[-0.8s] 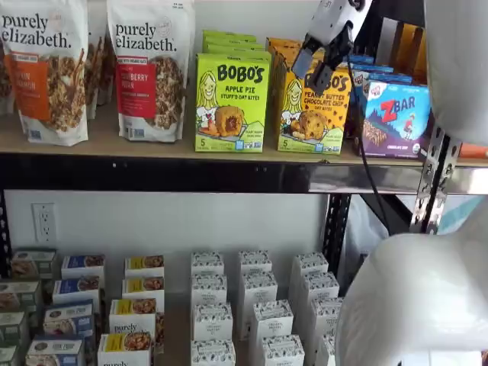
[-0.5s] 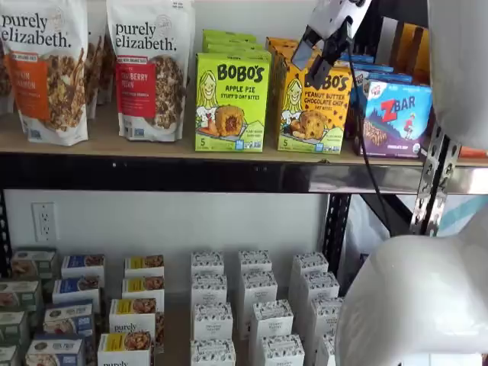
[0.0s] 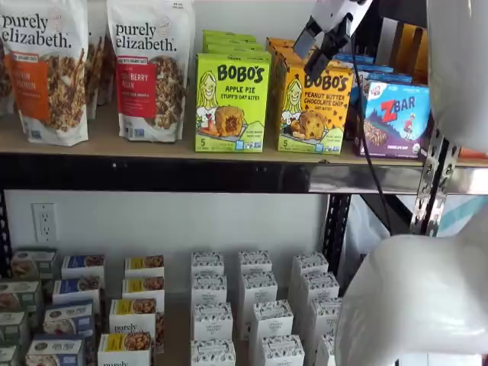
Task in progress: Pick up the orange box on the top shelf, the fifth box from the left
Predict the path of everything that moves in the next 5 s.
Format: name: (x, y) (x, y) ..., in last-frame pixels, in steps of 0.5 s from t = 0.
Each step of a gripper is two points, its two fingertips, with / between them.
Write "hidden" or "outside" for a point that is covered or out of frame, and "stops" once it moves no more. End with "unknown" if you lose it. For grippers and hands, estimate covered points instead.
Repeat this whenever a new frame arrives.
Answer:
robot gripper: (299, 54)/(311, 75) (306, 44)/(315, 71) (310, 51)/(319, 79) (314, 58)/(323, 88) (314, 61)/(324, 90) (314, 64)/(325, 92) (315, 67)/(327, 94) (316, 70)/(328, 97) (318, 73)/(329, 100) stops

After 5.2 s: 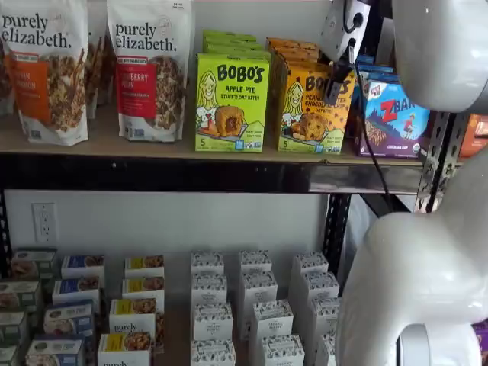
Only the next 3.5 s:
orange Bobo's peanut butter box: (315, 108) (315, 108) (315, 107) (315, 106) (317, 105) (324, 108) (330, 110) (334, 112)
robot gripper: (320, 76)/(329, 103) (320, 76)/(329, 103) (319, 74)/(328, 100) (318, 72)/(326, 98) (318, 70)/(326, 97) (325, 72)/(333, 99) (331, 74)/(340, 101) (335, 75)/(345, 102)

